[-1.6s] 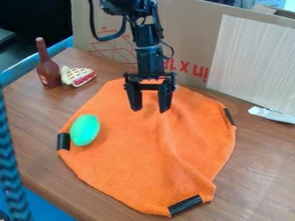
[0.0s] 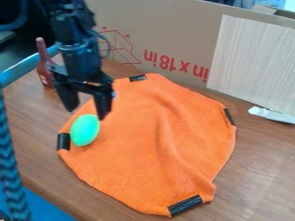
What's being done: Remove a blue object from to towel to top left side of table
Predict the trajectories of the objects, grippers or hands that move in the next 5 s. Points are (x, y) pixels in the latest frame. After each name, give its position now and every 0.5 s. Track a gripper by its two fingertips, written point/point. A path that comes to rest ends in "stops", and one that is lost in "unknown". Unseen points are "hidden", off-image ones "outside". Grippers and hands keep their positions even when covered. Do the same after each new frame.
green toy lime: (85, 130) (85, 130) (84, 130) (87, 128) (94, 99) (101, 69) (107, 58) (110, 53) (101, 70) (108, 68) (102, 69)
toy pie slice: (77, 76) (77, 76) (77, 76) hidden hidden (77, 76) (77, 76) (76, 76) (68, 77) (65, 77) (65, 77)
dark red sauce bottle: (47, 67) (47, 67) (47, 67) (47, 67) (47, 67) (47, 67) (47, 67) (46, 68) (36, 68) (31, 69) (31, 69)
black robot gripper: (71, 110)/(102, 119) (66, 118)/(93, 122) (69, 130)/(95, 132) (75, 133)/(101, 134) (83, 107)/(108, 103) (90, 80)/(115, 71) (97, 69)/(120, 60) (100, 63)/(123, 54) (90, 77)/(115, 72) (95, 73)/(121, 70) (88, 74)/(114, 69)

